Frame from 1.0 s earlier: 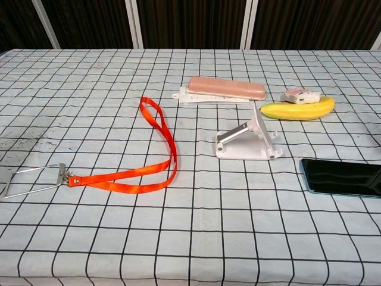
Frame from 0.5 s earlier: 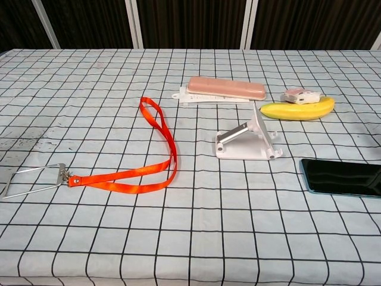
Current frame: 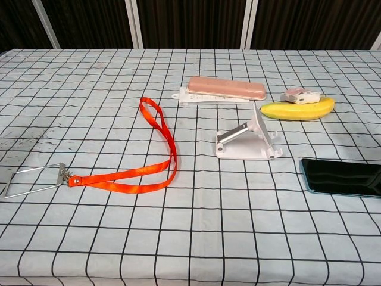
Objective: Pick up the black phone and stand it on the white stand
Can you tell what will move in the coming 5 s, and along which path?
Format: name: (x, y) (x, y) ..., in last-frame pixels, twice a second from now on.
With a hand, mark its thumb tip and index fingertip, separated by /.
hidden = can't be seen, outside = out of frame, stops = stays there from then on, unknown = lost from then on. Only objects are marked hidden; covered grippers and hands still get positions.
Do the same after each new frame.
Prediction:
black phone with blue edges: (347, 178) (347, 178) (347, 178) (347, 178) (347, 178) (347, 178) (347, 179) (347, 177) (347, 172) (352, 132) (363, 97)
five-fingered robot hand: outside (380, 169)/(357, 109) (373, 187)/(348, 130) (369, 199)/(344, 146) (361, 200)/(339, 150) (353, 200)/(335, 153) (350, 199)/(337, 159) (349, 198)/(339, 160) (349, 193)/(343, 157) (354, 155)/(350, 119) (362, 118)/(363, 87)

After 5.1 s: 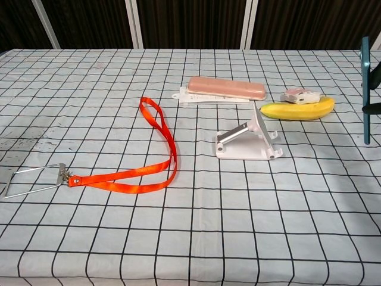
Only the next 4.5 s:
black phone with blue edges: (366, 90) (349, 89) (315, 82) (292, 83) (276, 92) (271, 101) (269, 105) (265, 109) (256, 113) (256, 113)
five-fingered robot hand: (364, 109)/(367, 80) (346, 107)/(351, 80) (314, 97)/(316, 76) (293, 98)/(294, 78) (277, 107)/(279, 88) (272, 115)/(274, 95) (271, 119)/(272, 99) (270, 125)/(270, 94) (271, 133)/(269, 74) (286, 136)/(277, 75)

